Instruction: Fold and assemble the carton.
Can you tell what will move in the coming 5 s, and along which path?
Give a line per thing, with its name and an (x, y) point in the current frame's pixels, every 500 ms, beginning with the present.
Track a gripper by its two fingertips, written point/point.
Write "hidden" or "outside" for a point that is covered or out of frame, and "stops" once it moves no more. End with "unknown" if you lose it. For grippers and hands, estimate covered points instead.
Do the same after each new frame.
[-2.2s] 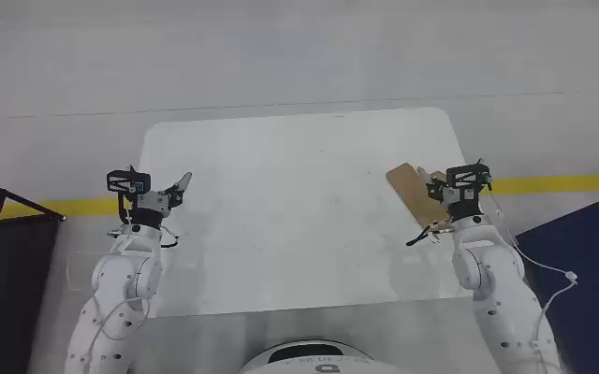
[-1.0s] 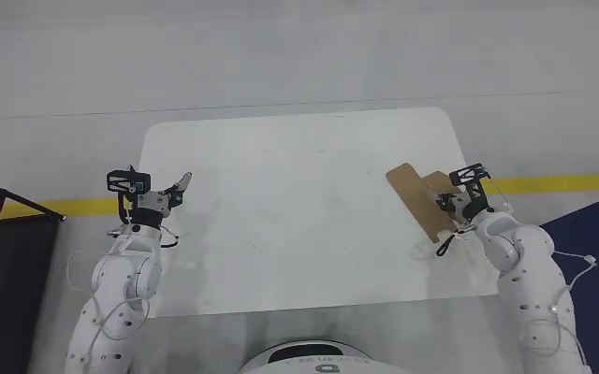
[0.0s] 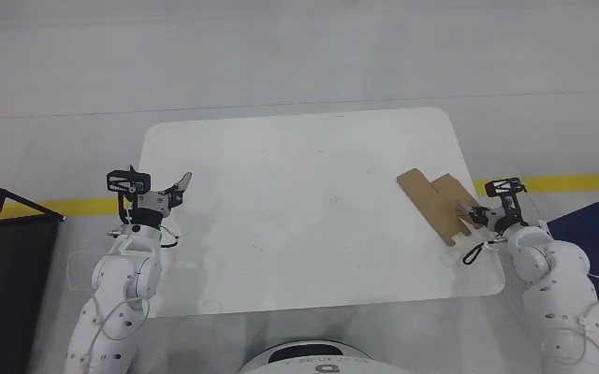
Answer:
brown cardboard carton: (441, 205) (443, 206) (444, 206) (444, 206) (456, 204) (459, 205) (460, 206) (461, 205) (473, 196) (469, 182) (423, 176)
robot's right gripper: (456, 206)/(506, 198) (471, 207)/(518, 205) (486, 204)/(501, 207) (480, 208)/(495, 209) (501, 212)/(501, 212) (503, 212)/(513, 215) (496, 212)/(503, 216) (484, 208)/(493, 212) (503, 208)/(503, 208) (552, 183)/(551, 183) (542, 181)/(541, 182)

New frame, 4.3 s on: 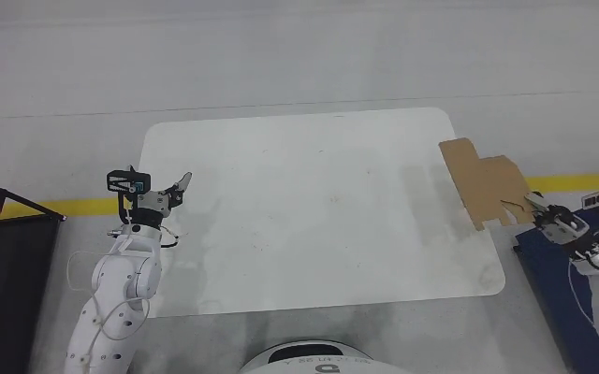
brown cardboard carton: (487, 184) (441, 179) (396, 173) (360, 162) (363, 128) (416, 104) (452, 83) (418, 75) (344, 137) (367, 78) (367, 116)
robot's right gripper: (527, 192)/(526, 193) (545, 182)/(544, 182) (448, 179)/(447, 180) (423, 155)/(423, 154) (417, 143)/(417, 143) (437, 128)/(436, 128) (485, 116)/(483, 116) (441, 115)/(439, 115) (370, 163)/(370, 164) (383, 125)/(382, 126) (404, 131)/(403, 132)

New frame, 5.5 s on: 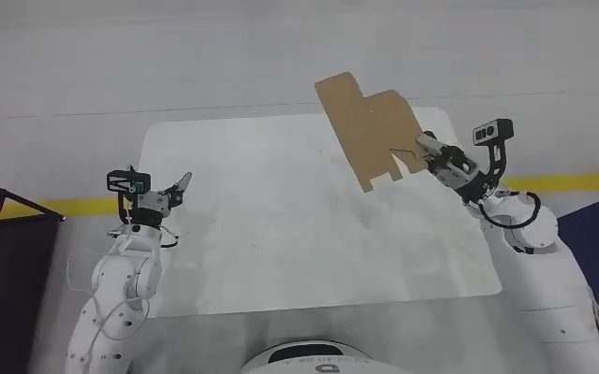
brown cardboard carton: (372, 130) (379, 122) (357, 133) (334, 144) (331, 145) (332, 131) (332, 123) (319, 137) (310, 160) (307, 160) (307, 154)
robot's left gripper: (131, 168)/(193, 175) (131, 167)/(193, 175) (183, 158)/(224, 170) (254, 155)/(285, 190) (240, 144)/(278, 179) (270, 158)/(288, 172) (268, 151)/(279, 161) (273, 161)/(259, 156) (290, 163)/(268, 141) (299, 161)/(293, 149) (299, 159)/(299, 158)
robot's right gripper: (418, 134)/(417, 134) (424, 129)/(424, 129) (385, 151)/(385, 150) (361, 149)/(362, 148) (367, 145)/(367, 145) (360, 144)/(360, 143) (357, 142)/(358, 141) (345, 151)/(345, 150) (328, 175)/(329, 174) (325, 181)/(325, 180) (328, 182)/(330, 173)

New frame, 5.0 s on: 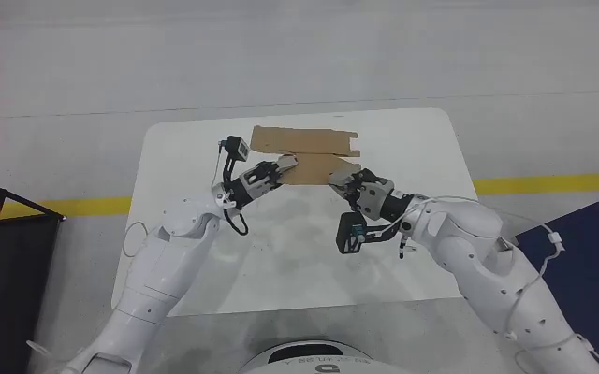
brown cardboard carton: (307, 154) (304, 154) (300, 154) (297, 153) (303, 162) (307, 168) (310, 174) (311, 179) (315, 183) (315, 188) (313, 194)
robot's left gripper: (299, 159)/(299, 158) (279, 148)/(279, 148) (275, 151)/(275, 150) (283, 160)/(283, 160) (290, 172)/(290, 172) (296, 180)/(296, 180) (299, 185)/(299, 185) (298, 187)/(298, 187) (294, 186)/(294, 186) (295, 186)/(295, 186) (300, 186)/(299, 186)
robot's right gripper: (328, 182)/(330, 173) (351, 181)/(392, 125) (348, 183)/(392, 136) (352, 177)/(377, 152) (348, 158)/(351, 153) (350, 157)/(350, 156) (359, 162)/(352, 159) (352, 166)/(352, 165) (358, 167)/(358, 166) (351, 172)/(350, 172) (346, 177)/(346, 177)

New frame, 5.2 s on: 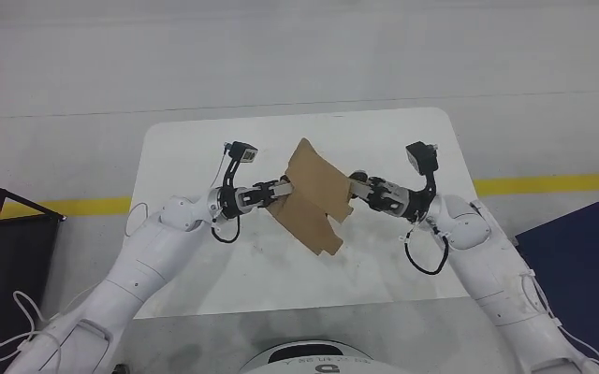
brown cardboard carton: (312, 196) (312, 195) (312, 194) (312, 195) (313, 194) (316, 187) (321, 175) (321, 167) (321, 165) (323, 161) (327, 156)
robot's left gripper: (299, 186)/(299, 186) (300, 188)/(300, 188) (297, 185)/(297, 185) (297, 185)/(296, 185) (302, 188)/(296, 189) (303, 191)/(296, 192) (291, 192)/(285, 190) (305, 196)/(297, 187) (304, 189)/(295, 180) (288, 177)/(280, 168) (295, 179)/(288, 172)
robot's right gripper: (343, 183)/(343, 183) (336, 196)/(335, 195) (336, 195)/(335, 194) (333, 202)/(333, 184) (331, 197)/(331, 183) (337, 181)/(337, 181) (344, 174)/(344, 173) (347, 158)/(347, 158) (339, 166)/(340, 165) (348, 156)/(348, 155) (348, 155)/(348, 155)

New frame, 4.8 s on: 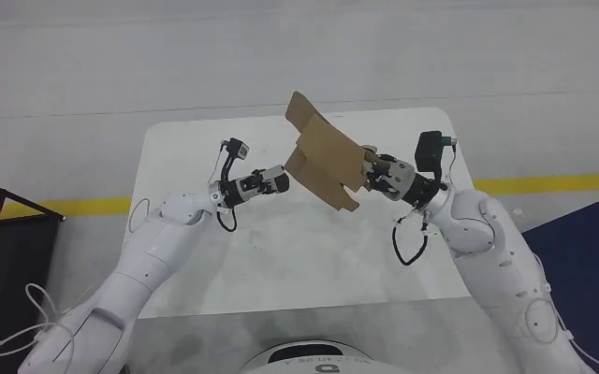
brown cardboard carton: (327, 155) (327, 157) (324, 165) (321, 169) (320, 171) (324, 176) (325, 179) (319, 165) (305, 140) (306, 142) (299, 141)
robot's left gripper: (289, 178)/(281, 169) (291, 164)/(268, 163) (295, 155)/(275, 158) (294, 155)/(268, 160) (309, 174)/(291, 178) (317, 178)/(302, 187) (326, 185)/(322, 190) (321, 166)/(321, 166) (301, 131)/(301, 131) (291, 123)/(291, 122) (290, 119)/(290, 119)
robot's right gripper: (349, 154)/(350, 154) (350, 155)/(350, 155) (342, 164)/(342, 164) (341, 162)/(342, 162) (339, 162)/(340, 162) (340, 167)/(340, 166) (340, 169)/(341, 169) (336, 183)/(339, 173) (378, 174)/(374, 155) (408, 178)/(394, 153) (380, 166)/(380, 148)

